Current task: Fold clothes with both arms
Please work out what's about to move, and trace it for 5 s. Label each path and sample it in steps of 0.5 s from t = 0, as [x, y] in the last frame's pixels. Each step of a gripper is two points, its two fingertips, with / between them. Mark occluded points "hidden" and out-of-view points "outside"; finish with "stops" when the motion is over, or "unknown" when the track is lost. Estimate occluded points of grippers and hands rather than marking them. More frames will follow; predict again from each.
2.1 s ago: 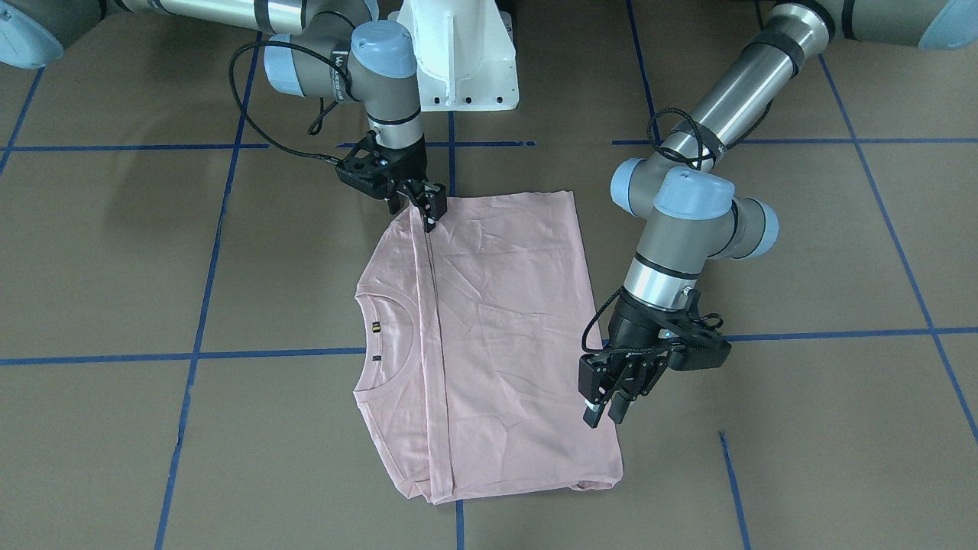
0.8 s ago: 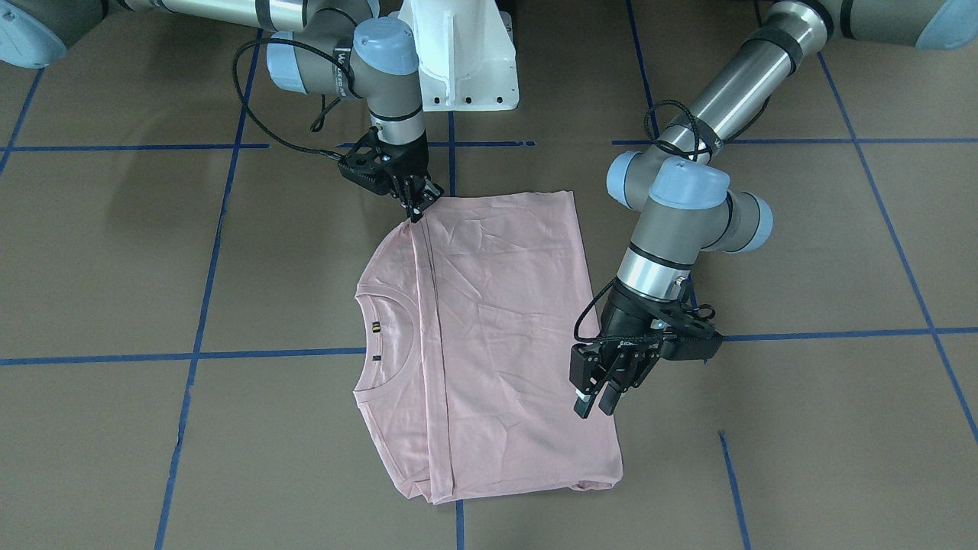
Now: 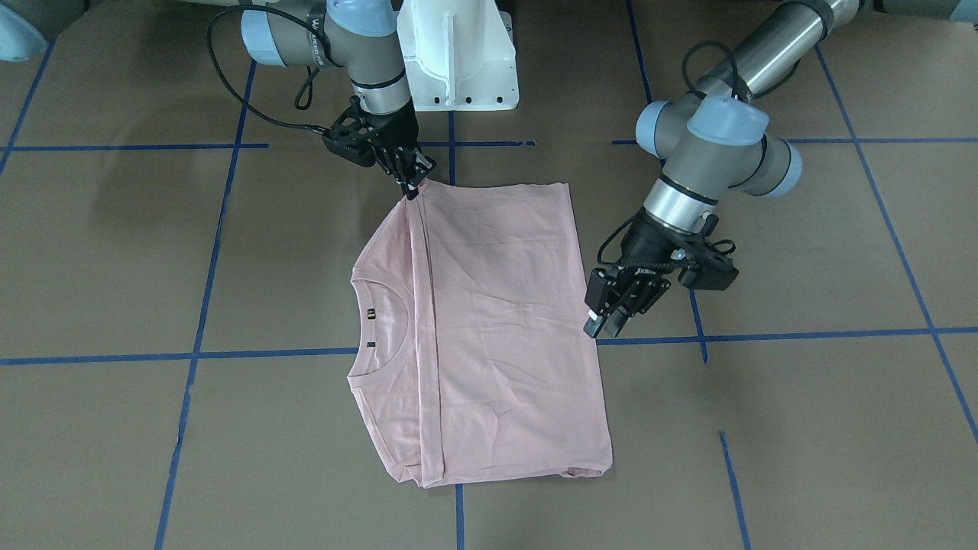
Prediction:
pink t-shirt: [478, 333] [476, 328] [474, 324] [474, 324] [474, 324] [474, 324] [474, 324] [474, 323] [465, 293] [456, 262] [449, 243]
robot's left gripper: [609, 339]/[589, 340] [618, 254]/[599, 254] [592, 207]/[572, 209] [577, 187]/[556, 191] [573, 182]/[551, 186] [573, 183]/[552, 187] [573, 185]/[553, 189] [563, 187]/[562, 187] [558, 168]/[557, 168] [554, 115]/[554, 115] [526, 120]/[525, 120]
robot's right gripper: [413, 199]/[412, 198] [412, 190]/[411, 190] [412, 190]/[411, 190] [413, 189]/[412, 189] [413, 189]/[412, 188] [414, 189]/[413, 188] [414, 189]/[413, 188] [414, 188]/[413, 188] [415, 181]/[414, 180] [393, 108]/[392, 108] [379, 134]/[378, 134]

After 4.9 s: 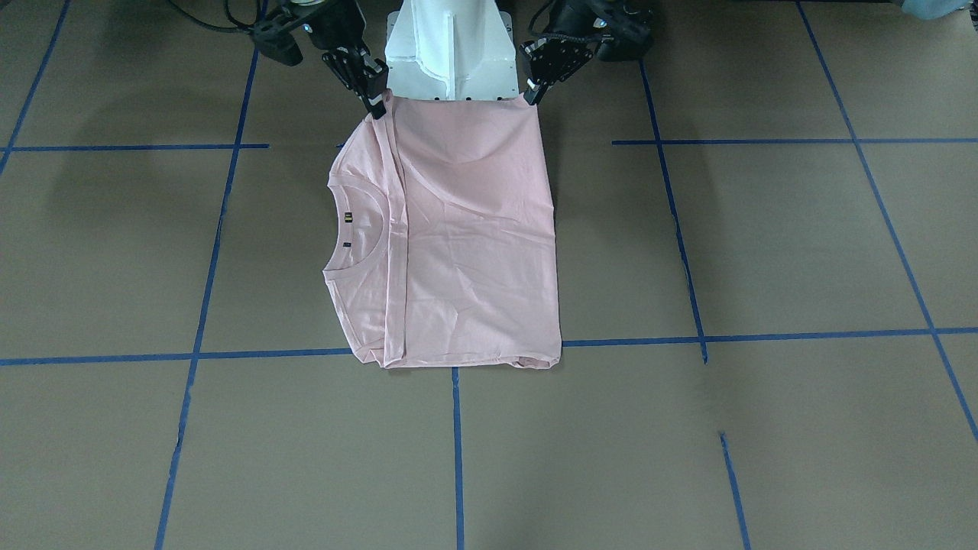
pink t-shirt: [449, 238] [450, 258] [450, 278] [451, 298] [455, 309] [459, 318] [463, 327] stops
robot's left gripper: [530, 106]/[529, 106] [528, 188]/[527, 188] [547, 263]/[546, 263] [558, 317]/[558, 317] [602, 391]/[583, 393] [632, 372]/[584, 373] [797, 356]/[741, 345] outside/[935, 277] outside/[975, 181] outside outside
robot's right gripper: [380, 118]/[379, 118] [378, 207]/[377, 207] [383, 274]/[382, 274] [378, 313]/[377, 313] [372, 407]/[357, 392] [340, 405]/[305, 376] [166, 402]/[119, 387] outside outside outside outside

